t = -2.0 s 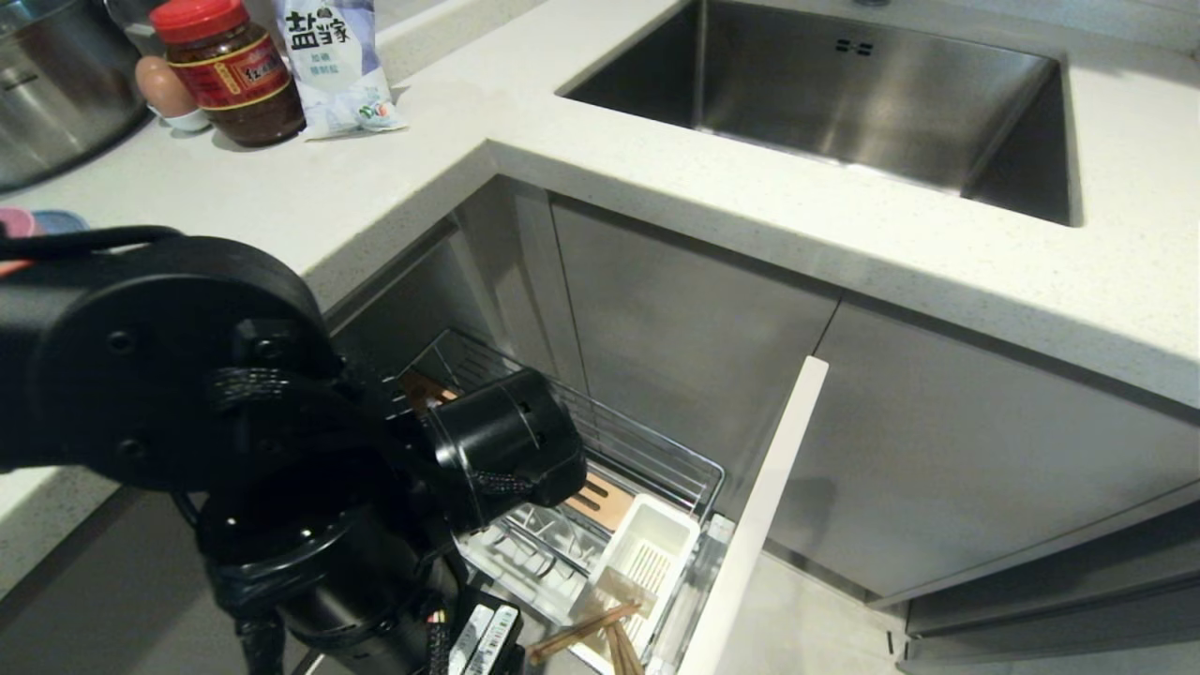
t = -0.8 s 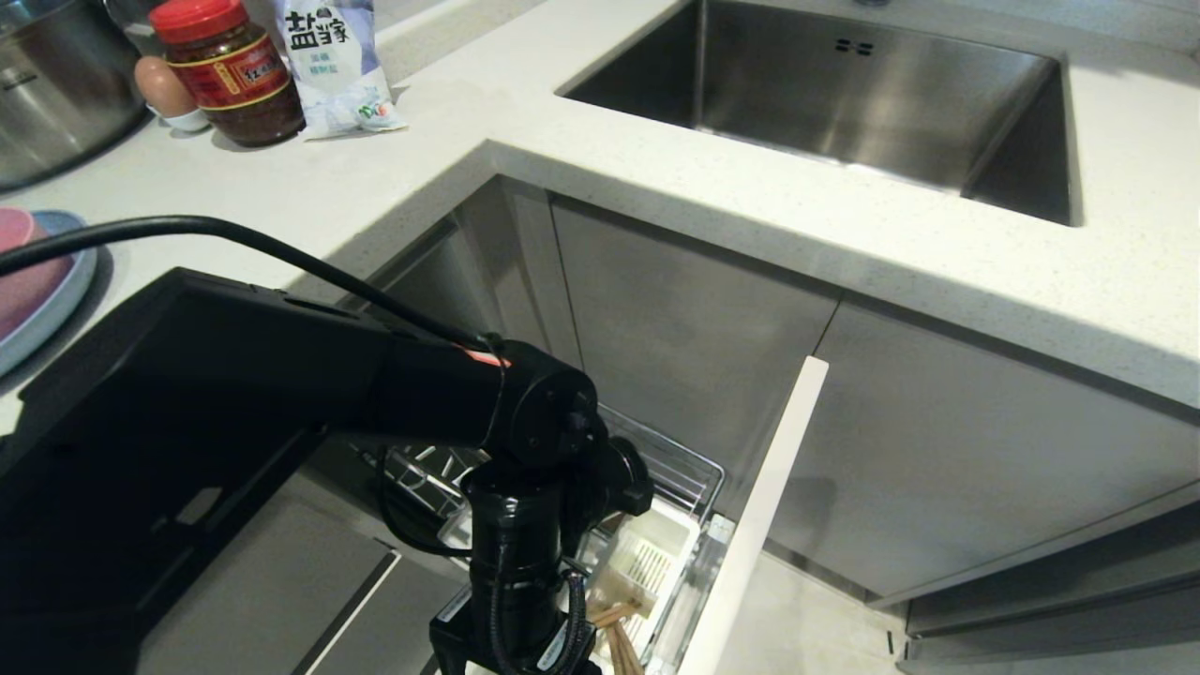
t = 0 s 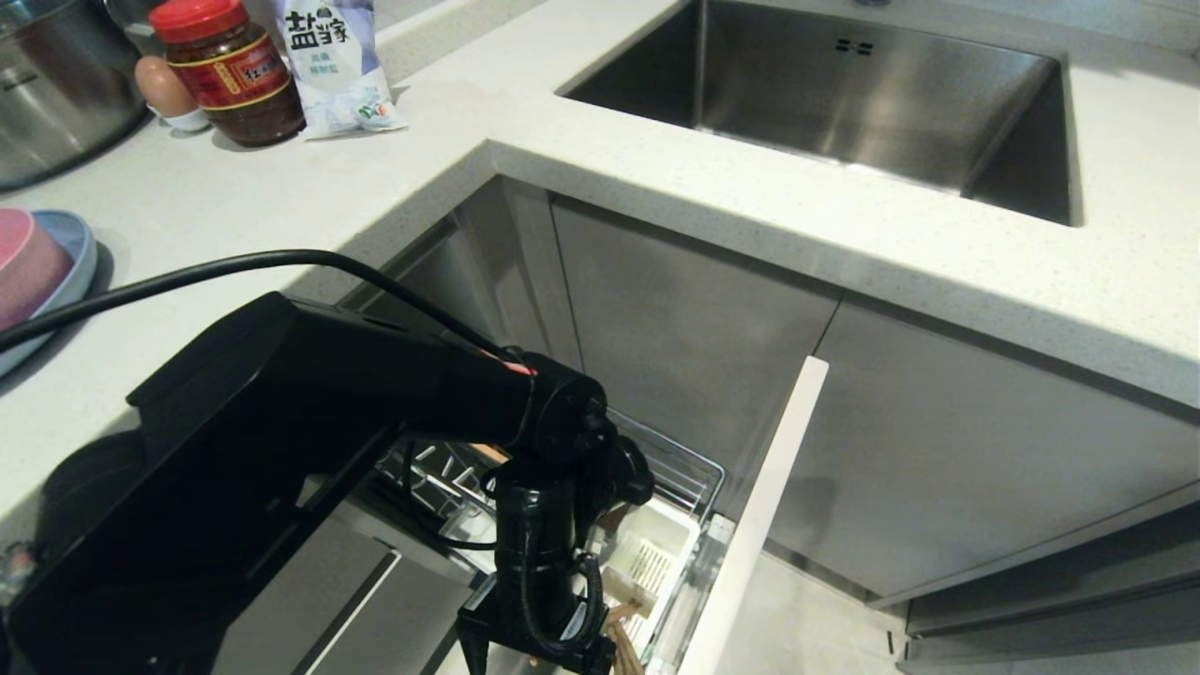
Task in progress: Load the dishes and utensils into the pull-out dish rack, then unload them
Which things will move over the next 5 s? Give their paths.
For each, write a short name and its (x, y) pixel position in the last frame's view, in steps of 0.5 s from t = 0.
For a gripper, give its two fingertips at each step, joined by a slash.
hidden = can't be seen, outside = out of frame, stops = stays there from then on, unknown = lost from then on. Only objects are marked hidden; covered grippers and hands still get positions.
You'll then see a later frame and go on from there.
pair of wooden chopsticks: (581, 632) (581, 632) (581, 632) (572, 632) (568, 630) (560, 625) (549, 621) (508, 609) (412, 541) (263, 390) (109, 219)
robot's left gripper: outside outside outside outside outside outside outside outside outside (180, 544)/(189, 551) (24, 388)/(36, 389)

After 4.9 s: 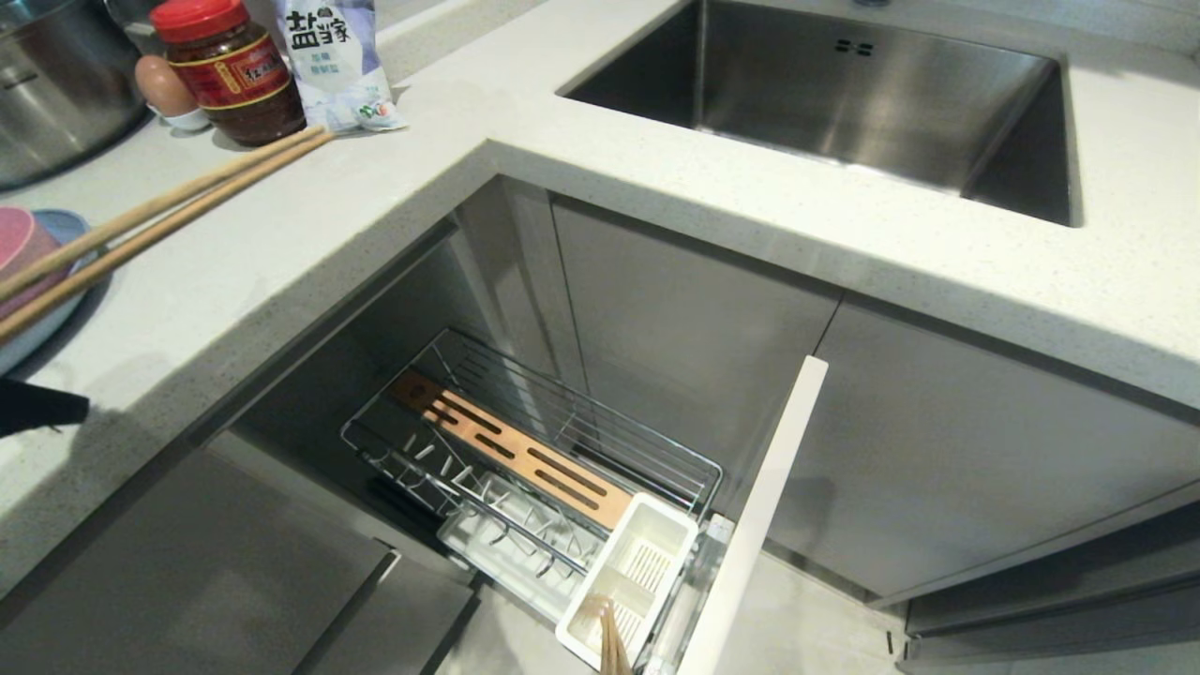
pair of wooden chopsticks: (124, 240) (11, 82) hidden hidden hidden hidden hidden hidden hidden hidden hidden
robot's left gripper: (45, 404)/(56, 405) outside outside outside outside outside outside outside outside outside outside

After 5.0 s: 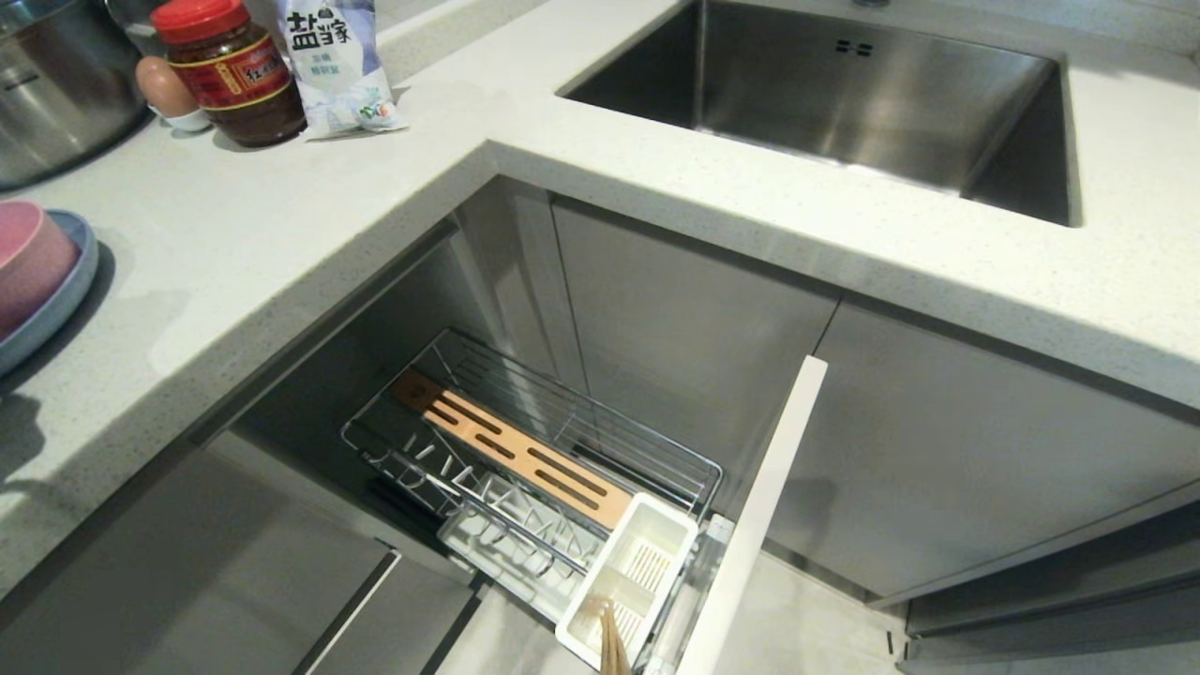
robot's left gripper: outside outside outside outside outside outside outside outside (521, 231)/(523, 229) (735, 471)/(738, 471) (792, 568)/(795, 569)

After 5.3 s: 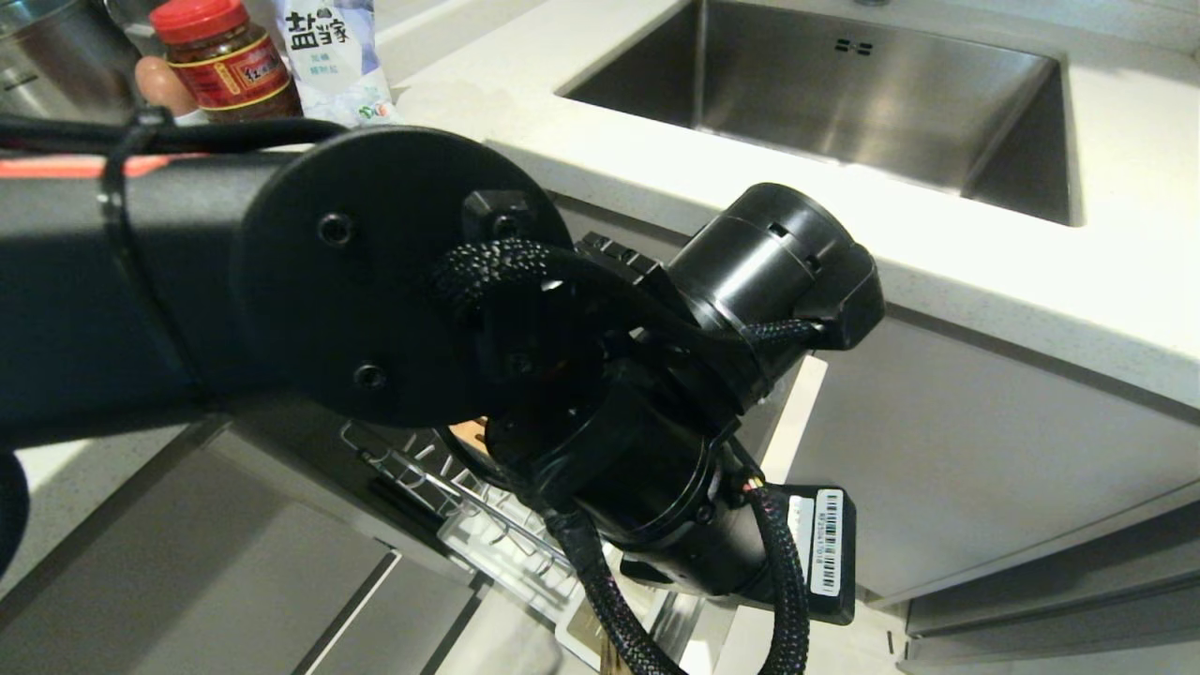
pull-out dish rack drawer: (585, 510) (582, 508) (565, 502) (539, 492) (500, 473) (459, 449) (413, 418) (388, 401) stops
robot's left gripper: (795, 584)/(797, 585) (772, 579)/(774, 580) (739, 547)/(741, 547) (686, 494)/(688, 495) (614, 442)/(616, 443) (528, 389)/(530, 389) (428, 348)/(430, 349) (398, 341)/(401, 341) (408, 343)/(410, 344) (303, 254)/(306, 255) outside

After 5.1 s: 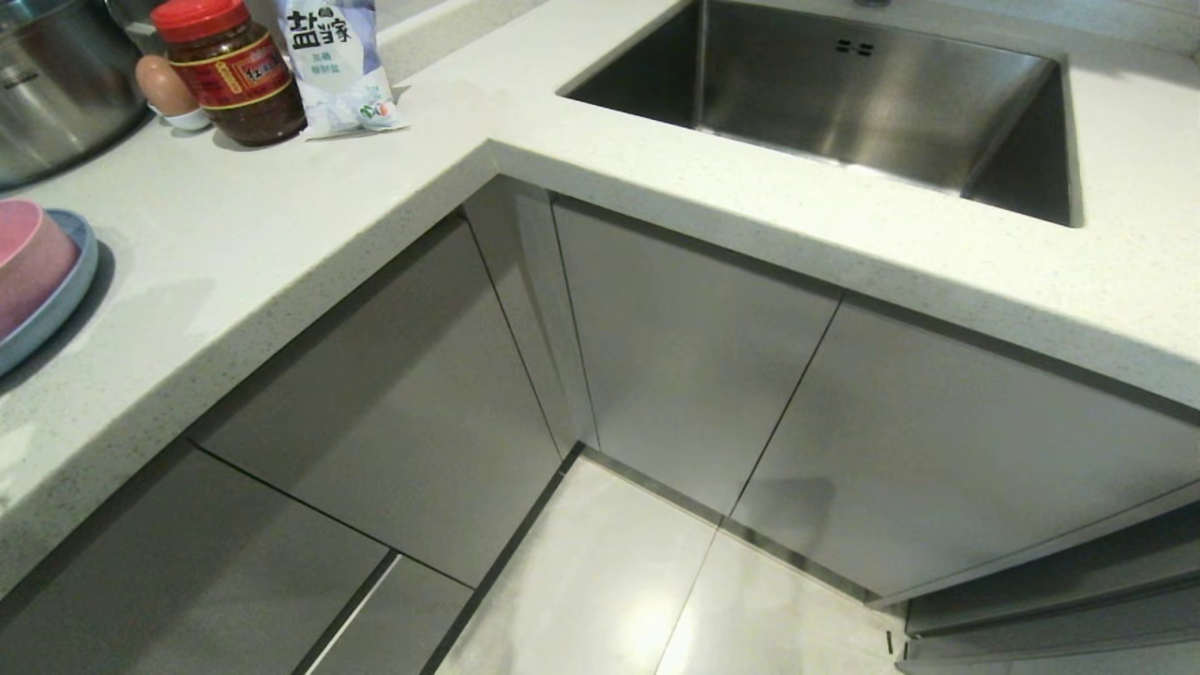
pair of wooden chopsticks: hidden hidden hidden hidden hidden hidden hidden hidden hidden (165, 383) (216, 393)
pull-out dish rack drawer: (382, 398) (382, 398) (382, 398) (382, 398) (382, 398) (384, 398) (401, 409) (421, 428) (444, 458) (462, 484) (475, 505)

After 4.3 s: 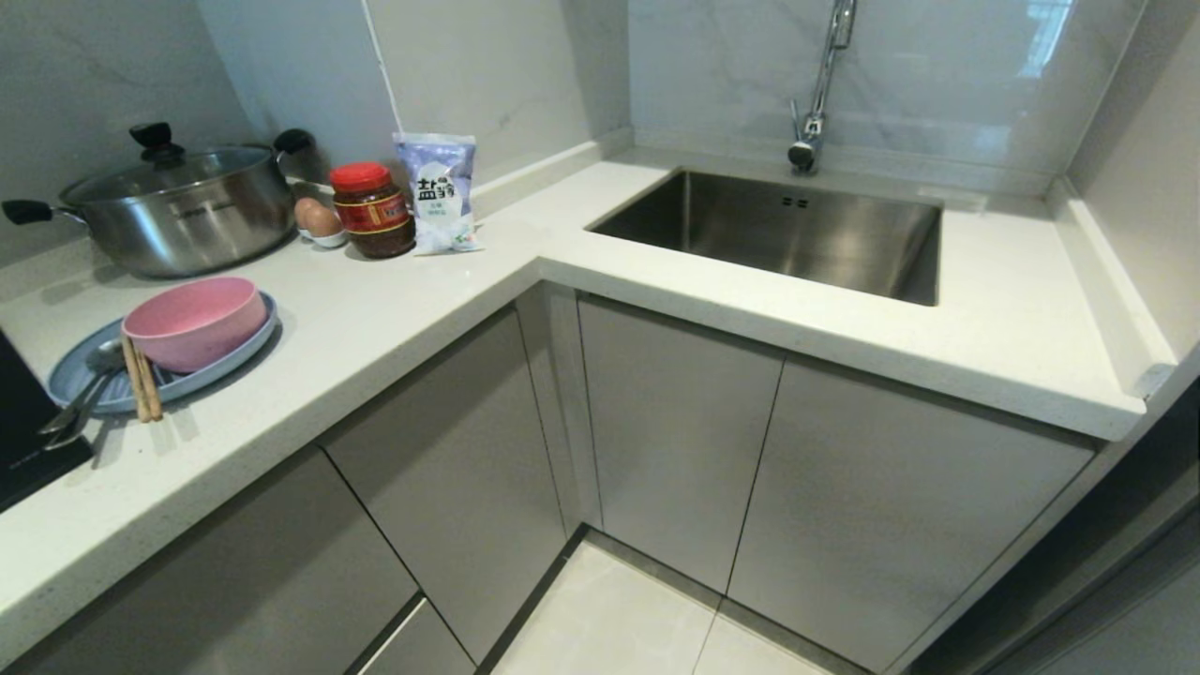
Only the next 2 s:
pair of wooden chopsticks: (141, 379) (192, 389) (241, 399) (269, 409) (272, 411)
pull-out dish rack drawer: (456, 474) (469, 495) (481, 516) (488, 533) (489, 534)

